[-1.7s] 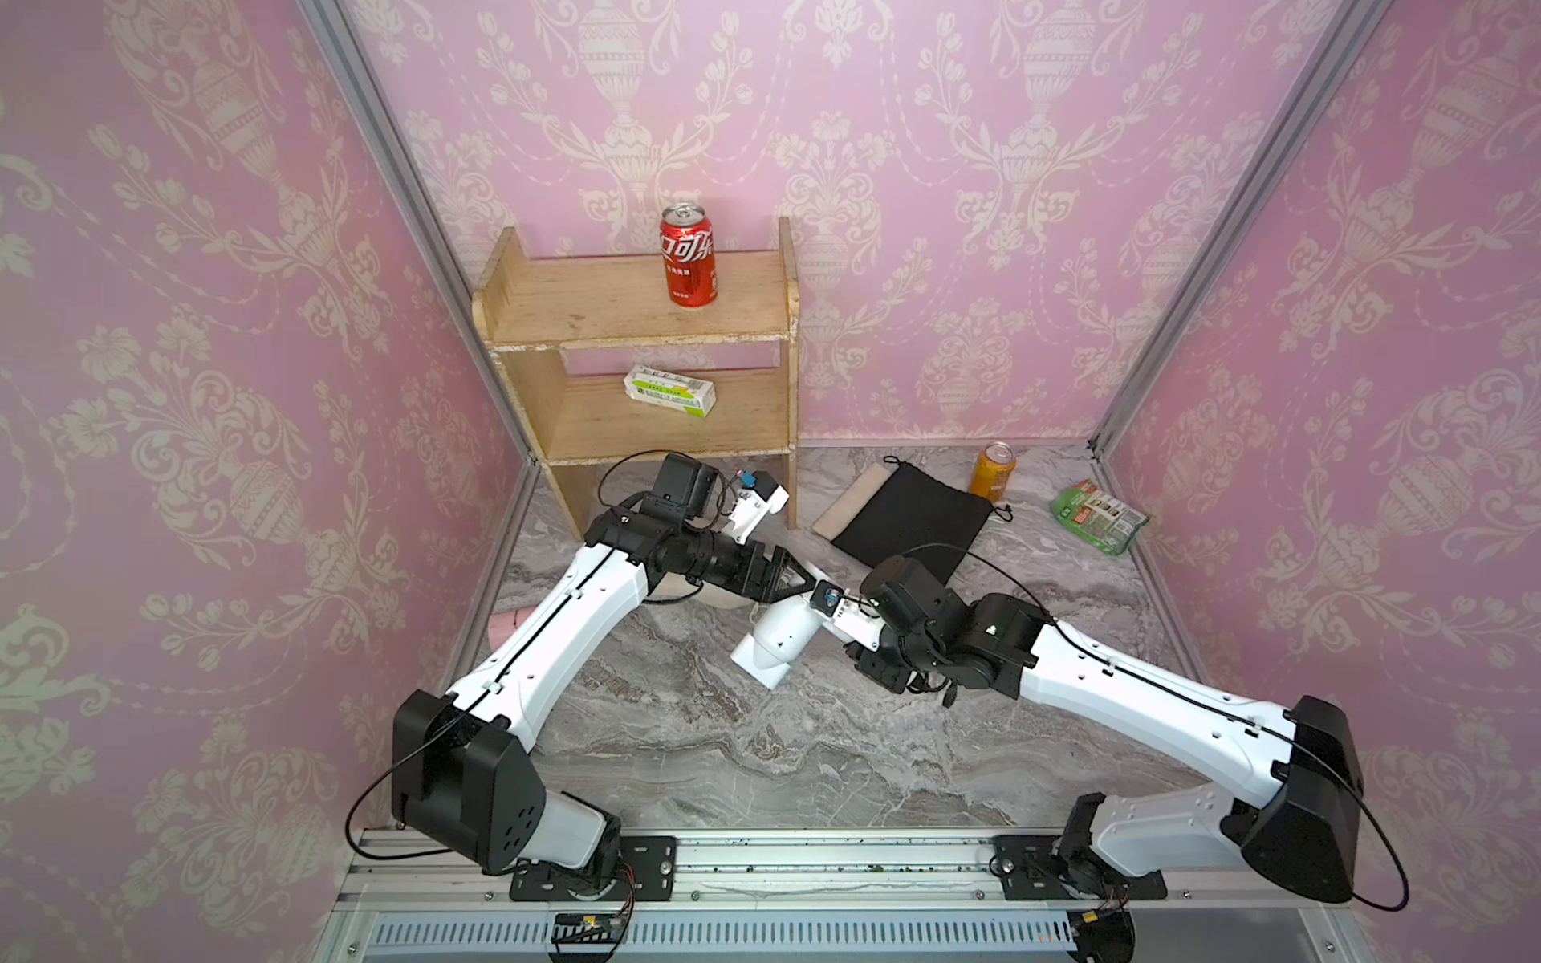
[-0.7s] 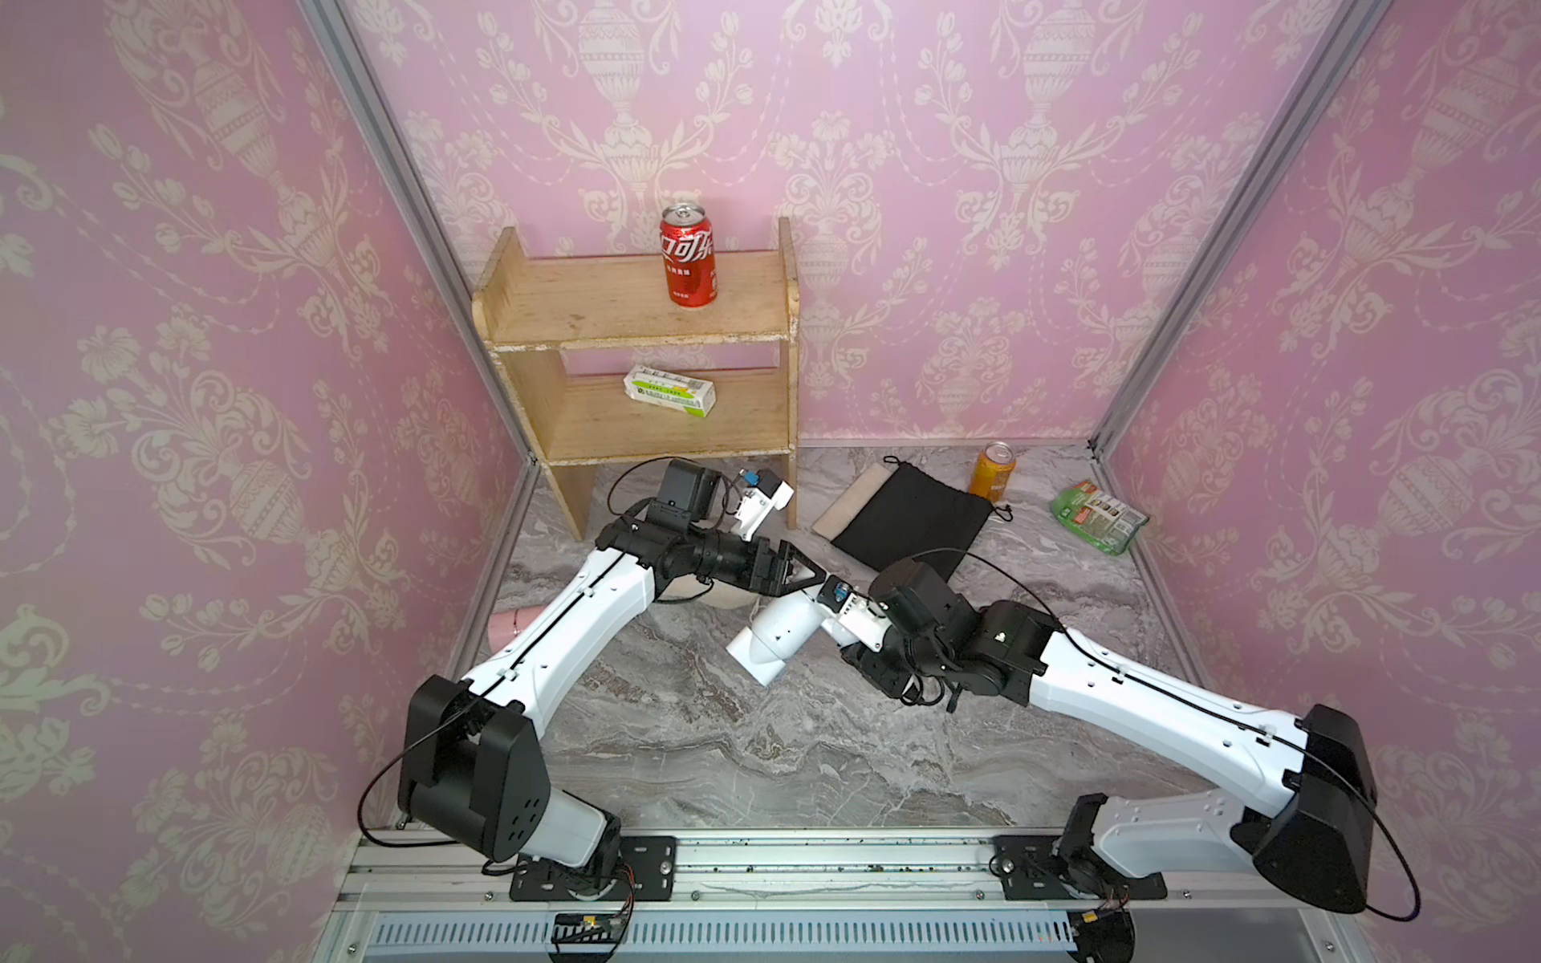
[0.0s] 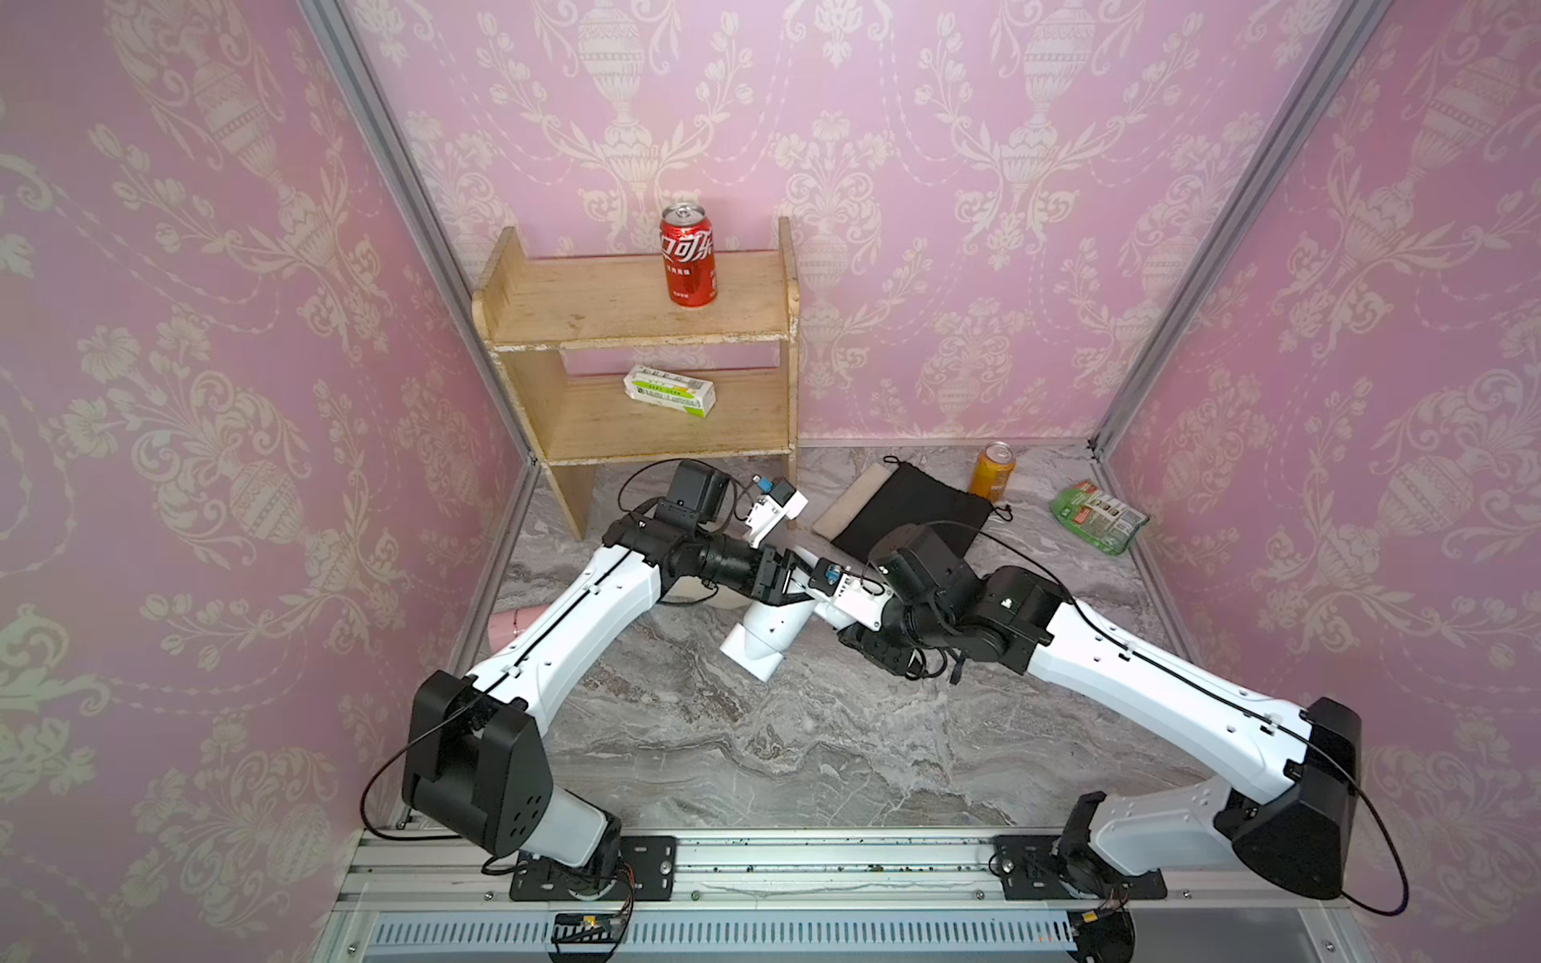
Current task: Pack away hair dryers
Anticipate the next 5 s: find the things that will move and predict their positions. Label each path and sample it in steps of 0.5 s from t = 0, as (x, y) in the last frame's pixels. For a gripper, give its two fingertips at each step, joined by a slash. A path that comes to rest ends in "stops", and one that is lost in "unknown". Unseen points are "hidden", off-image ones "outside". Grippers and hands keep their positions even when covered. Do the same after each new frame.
white hair dryer: (785, 624) (785, 615) (782, 609) (780, 605) (780, 597) (781, 584) (783, 574) (784, 570) (785, 565) (785, 556) (799, 559)
robot's left gripper: (808, 584)/(829, 591) (806, 578)/(828, 583) (798, 571)/(824, 576) (795, 569)/(821, 575) (791, 560)/(819, 565) (785, 534)/(815, 537) (778, 532)/(808, 532) (775, 527)/(807, 529) (784, 516)/(814, 517) (783, 513)/(812, 512) (796, 515)/(823, 513)
robot's right gripper: (841, 638)/(850, 615) (820, 618)/(838, 580) (829, 606)/(854, 562) (832, 622)/(854, 584) (833, 614)/(850, 590) (812, 585)/(836, 575) (790, 583)/(834, 583) (875, 615)/(923, 615) (856, 603)/(901, 600) (816, 604)/(861, 596) (887, 590)/(937, 589)

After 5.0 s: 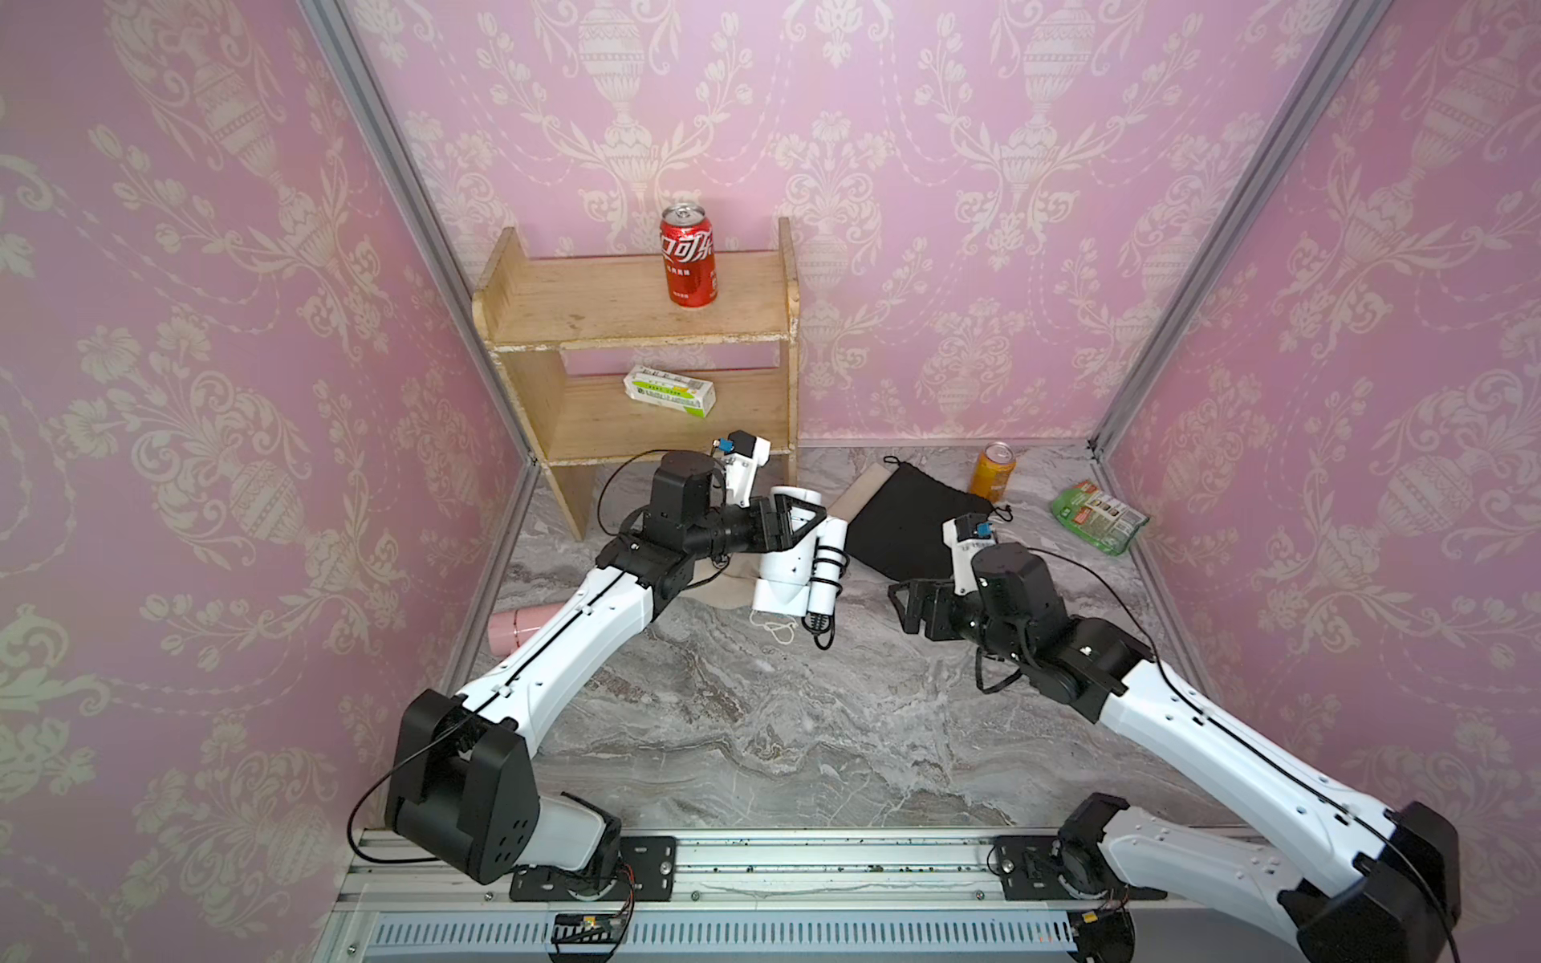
white hair dryer: (799, 559) (808, 544) (816, 529) (836, 523) (905, 549) (993, 595) (1034, 619) (1049, 628) (1047, 627) (1045, 626) (1043, 612)
black drawstring bag: (915, 522) (915, 522) (915, 522) (915, 522) (915, 522) (915, 522) (917, 522) (917, 521) (917, 520) (917, 518) (884, 547)
robot's left gripper: (796, 515)/(823, 513) (814, 491)/(835, 485) (820, 480)/(841, 474) (821, 478)/(842, 472) (790, 486)/(829, 482) (809, 552)/(854, 559) (892, 557)/(934, 578) (925, 560)/(961, 586) (937, 576)/(940, 578) (942, 552)/(942, 552) (841, 487)/(841, 488)
robot's right gripper: (887, 590)/(937, 589) (854, 563)/(891, 555) (837, 530)/(858, 529) (841, 524)/(855, 524) (924, 550)/(947, 556) (1000, 601)/(1028, 611) (1056, 627)/(1083, 645) (1051, 629)/(1076, 647) (1051, 629)/(1077, 647) (1052, 627)/(1078, 645) (1055, 610)/(1080, 627)

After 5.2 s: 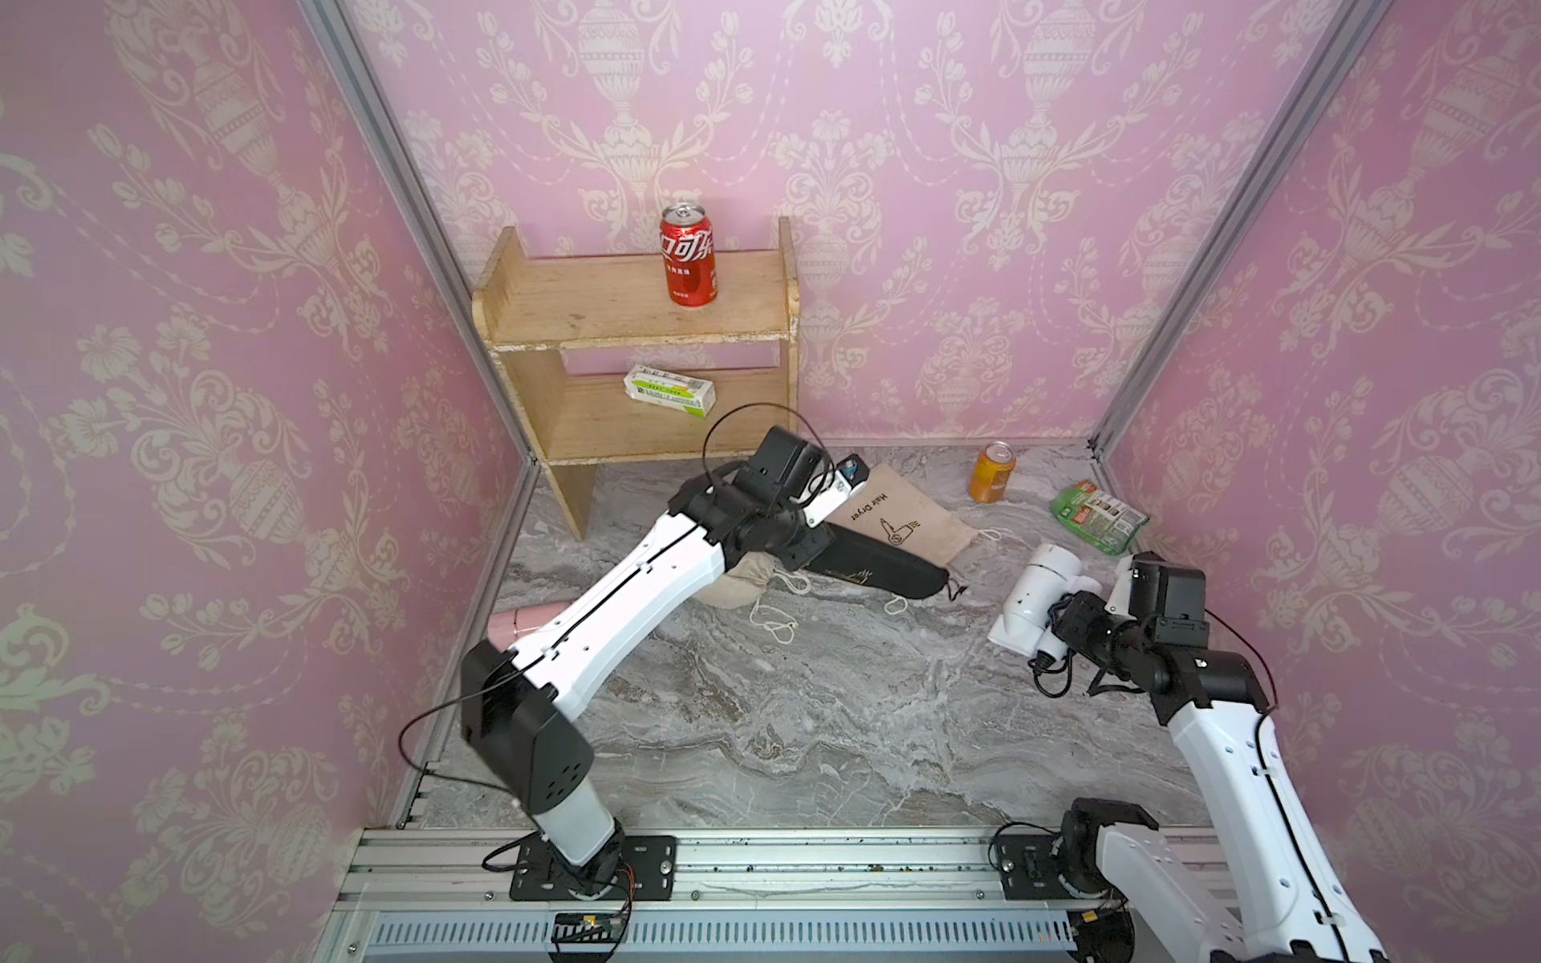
white hair dryer: (1043, 604) (1033, 603) (1013, 612) (993, 613) (987, 607) (985, 603) (982, 599) (982, 599) (982, 599) (980, 599) (1004, 612)
black drawstring bag: (867, 561) (774, 634) (743, 638) (720, 652) (720, 652) (720, 651) (720, 650) (720, 650) (720, 650) (727, 652) (806, 582)
robot's left gripper: (812, 525)/(812, 526) (690, 591)/(738, 625) (613, 566)/(681, 581) (623, 593)/(680, 606) (733, 673)/(771, 706) (746, 702)/(776, 729) (745, 708)/(766, 724) (749, 712)/(756, 716) (758, 703)/(759, 704) (763, 696)/(764, 696) (804, 584)/(805, 585)
robot's right gripper: (1053, 609)/(1077, 626) (1048, 608)/(1072, 625) (1021, 617)/(1045, 631) (999, 617)/(1023, 629) (995, 606)/(1019, 618) (994, 605)/(1017, 616) (993, 601)/(1016, 612) (992, 599)/(1015, 611) (992, 601)/(1015, 612) (989, 602)/(1012, 612) (1005, 612)/(1030, 623)

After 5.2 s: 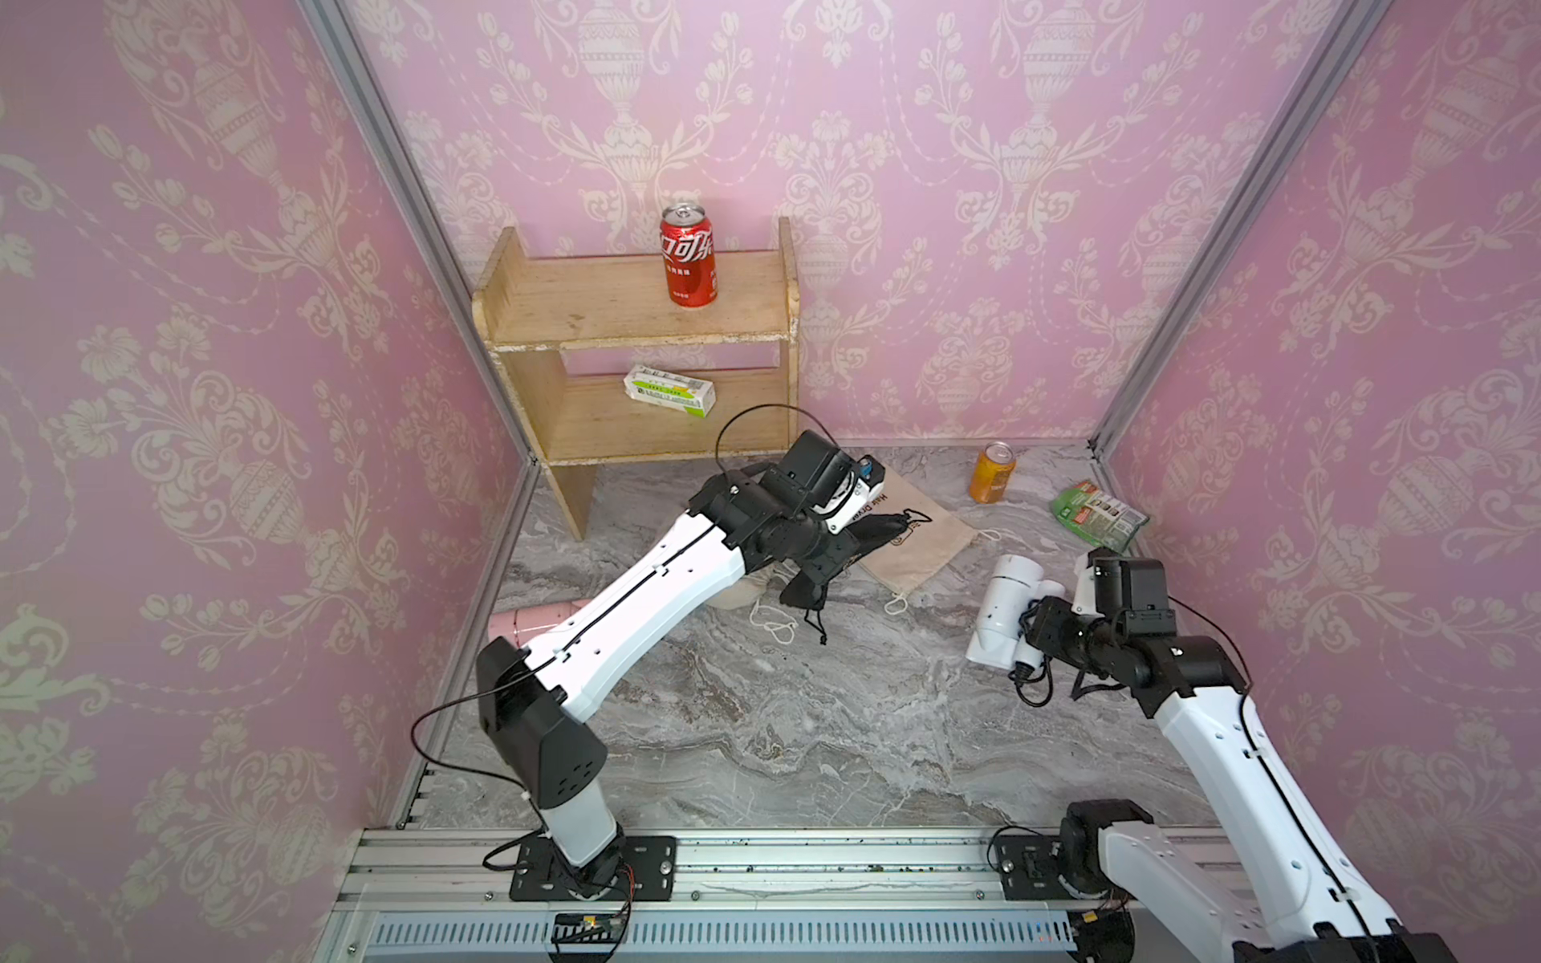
white hair dryer: (1014, 616) (1021, 619) (1028, 622) (1033, 624) (1033, 624) (1014, 624) (980, 644) (944, 679) (918, 679) (904, 665) (909, 650)
black drawstring bag: (838, 554) (853, 582) (867, 609) (876, 626) (876, 627) (878, 620) (879, 607) (879, 597) stops
robot's left gripper: (832, 544)/(833, 545) (877, 638)/(878, 640) (884, 677)/(885, 678) (888, 680)/(891, 684) (891, 686)/(891, 686) (882, 654)/(883, 655) (891, 588)/(892, 589) (896, 581)/(897, 582) (898, 590)/(899, 591) stops
robot's right gripper: (1022, 618)/(1048, 630) (1048, 624)/(1075, 639) (1044, 624)/(1070, 639) (1043, 624)/(1068, 639) (1041, 625)/(1067, 639) (1033, 624)/(1058, 638) (992, 653)/(1016, 660) (948, 690)/(972, 693) (923, 667)/(947, 669) (908, 663)/(931, 665) (920, 633)/(940, 639)

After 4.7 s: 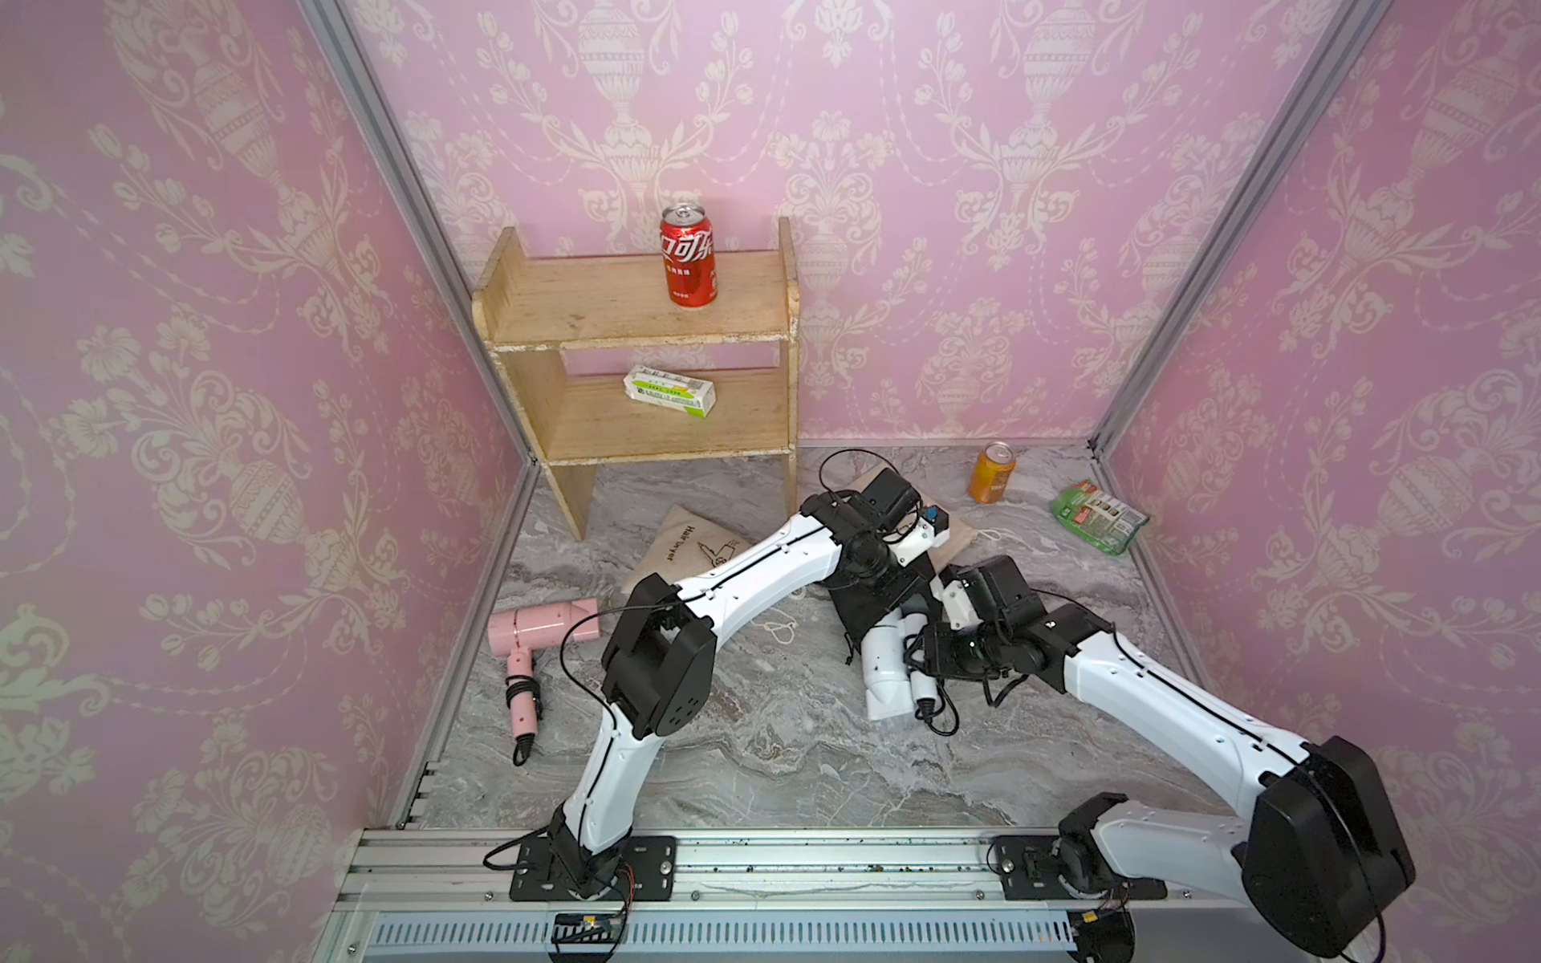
white hair dryer: (901, 662) (914, 643) (922, 636) (920, 649) (924, 651) (927, 643) (927, 635) (935, 625) (944, 625) (946, 628) (922, 597)
black drawstring bag: (881, 592) (893, 589) (902, 588) (906, 589) (908, 600) (903, 612) (904, 615) (915, 614) (931, 612) (937, 616) (915, 585)
robot's left gripper: (906, 594)/(907, 595) (902, 596)/(903, 597) (895, 612)/(896, 613) (931, 586)/(931, 586) (942, 600)/(943, 601) (917, 627)/(918, 628) (915, 637)/(916, 638) (925, 628)/(926, 629) (939, 635)/(940, 636) (950, 642)/(951, 643) (929, 594)/(930, 595)
robot's right gripper: (905, 657)/(928, 660) (926, 626)/(947, 634) (941, 618)/(960, 626) (936, 636)/(955, 642) (939, 638)/(958, 644) (948, 628)/(965, 636) (949, 615)/(965, 625) (960, 604)/(977, 614) (969, 601)/(985, 613) (956, 605)/(973, 617) (943, 574)/(958, 586)

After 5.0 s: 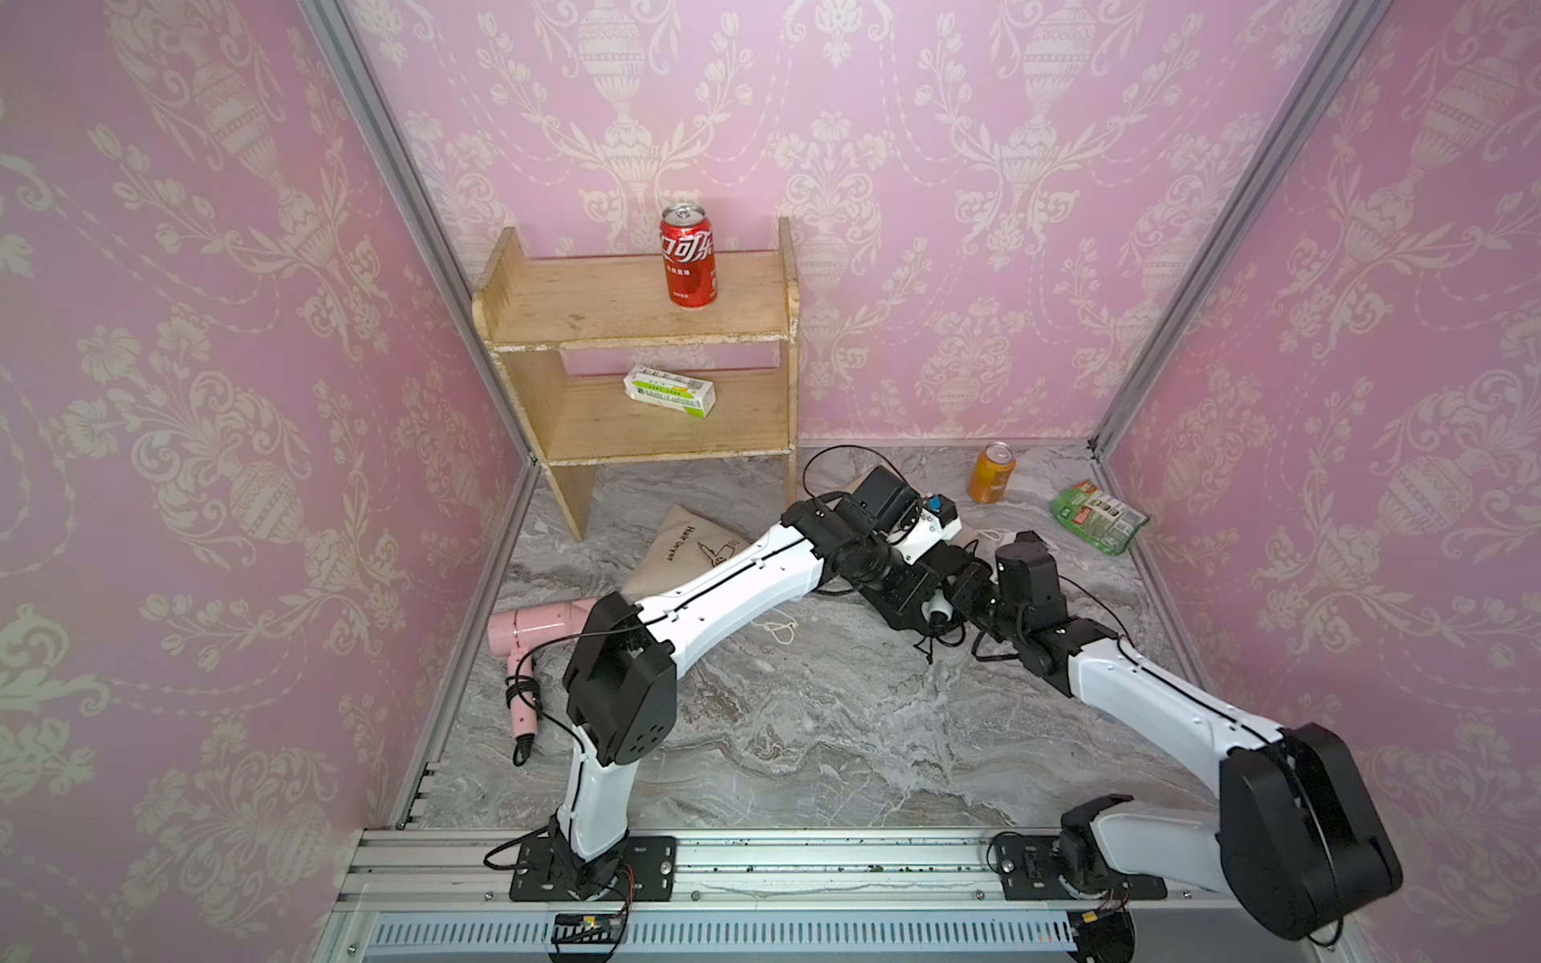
white hair dryer: (922, 597) (898, 563) (895, 571) (893, 573) (892, 571) (888, 566) (895, 537) (910, 505) (920, 526) stops
black drawstring bag: (915, 585) (891, 556) (886, 562) (882, 563) (881, 561) (878, 558) (891, 530) (913, 500) (926, 519) stops
robot's left gripper: (929, 594)/(930, 595) (914, 556)/(915, 557) (911, 546)/(912, 546) (901, 551)/(903, 551) (899, 547)/(900, 547) (895, 542)/(896, 543) (885, 496)/(886, 496) (887, 478)/(888, 478) (851, 507)/(868, 513) (814, 518)/(843, 527) (807, 524)/(835, 527)
robot's right gripper: (943, 574)/(958, 586) (909, 539)/(930, 557) (919, 568)/(951, 592) (941, 578)/(973, 590) (915, 573)/(944, 575) (916, 556)/(924, 556) (923, 516)/(924, 516) (935, 481)/(936, 481) (940, 498)/(941, 498) stops

